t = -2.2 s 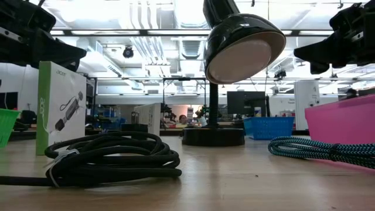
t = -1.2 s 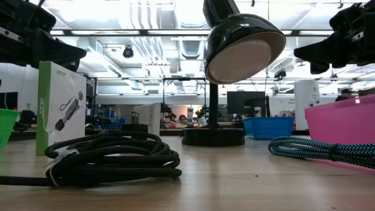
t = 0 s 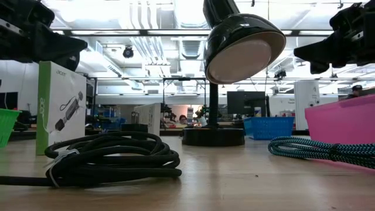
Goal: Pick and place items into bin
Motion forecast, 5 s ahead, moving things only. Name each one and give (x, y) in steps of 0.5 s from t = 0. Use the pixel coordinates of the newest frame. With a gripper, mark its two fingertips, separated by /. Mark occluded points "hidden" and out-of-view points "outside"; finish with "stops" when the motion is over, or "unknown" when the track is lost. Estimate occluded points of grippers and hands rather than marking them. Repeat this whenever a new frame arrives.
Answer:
robot's left gripper: (82, 47)/(82, 47) (82, 12)/(82, 12) (82, 12)/(82, 12) (84, 21)/(84, 21) (82, 3)/(81, 3) (94, 13)/(86, 6) (94, 18)/(86, 11) stops
robot's right gripper: (293, 52)/(293, 52) (296, 20)/(296, 20) (295, 23)/(295, 23) (291, 28)/(291, 28) outside/(291, 4) outside outside outside outside outside outside/(334, 18)

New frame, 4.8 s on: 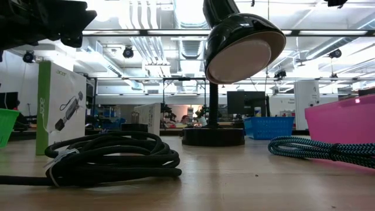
robot's right gripper: outside/(336, 7) (335, 4)/(329, 25) (334, 22)/(327, 40) (326, 58)/(324, 70) (310, 69)/(312, 78) (304, 79)/(310, 85) (307, 83)/(314, 90) (312, 94)/(317, 104) (319, 113)/(323, 119) (316, 131)/(318, 135) (312, 140)/(315, 145)

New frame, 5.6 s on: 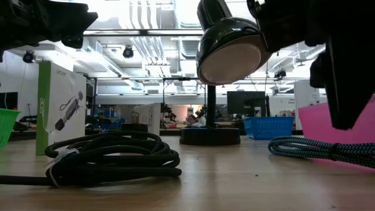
robot's left gripper: (95, 19)/(88, 14) (95, 19)/(88, 14) (95, 19)/(88, 14) (95, 19)/(88, 14) (95, 19)/(88, 14) (95, 18)/(88, 14) (95, 19)/(88, 15) (95, 19)/(88, 15) (95, 19)/(88, 15) (97, 18)/(91, 13) (99, 24)/(93, 20)
robot's right gripper: (346, 114)/(340, 131) (317, 112)/(319, 128) (340, 128)/(340, 137) (347, 139)/(345, 150) (370, 125)/(362, 142) (356, 61)/(349, 97) (370, 84)/(353, 103) (352, 104)/(347, 111) (357, 136)/(353, 137) (355, 146)/(348, 143) (350, 144)/(347, 144)

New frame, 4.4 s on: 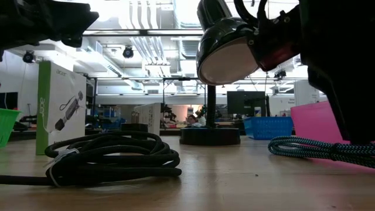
blue braided cable: (335, 152) (335, 152) (335, 152) (335, 152) (335, 152) (335, 152) (328, 153) (310, 125) (302, 61) (335, 20) (360, 24)
pink plastic bin: (350, 130) (350, 130) (350, 130) (349, 129) (345, 126) (346, 127) (345, 127) (343, 125) stops
robot's left gripper: (97, 18)/(91, 13) (99, 23)/(93, 19) stops
robot's right gripper: (362, 147)/(354, 144) (349, 144)/(345, 144) (349, 144)/(356, 145) (370, 178)/outside outside outside outside outside (368, 55)/(368, 57) outside outside

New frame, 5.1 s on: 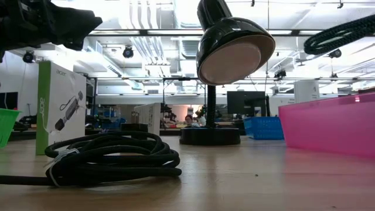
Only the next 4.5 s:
blue braided cable: (364, 26) (370, 47) (366, 65) (363, 81) (361, 95) (359, 108) (354, 124) (352, 138) stops
robot's right gripper: outside outside outside outside outside outside outside outside outside outside/(359, 8)

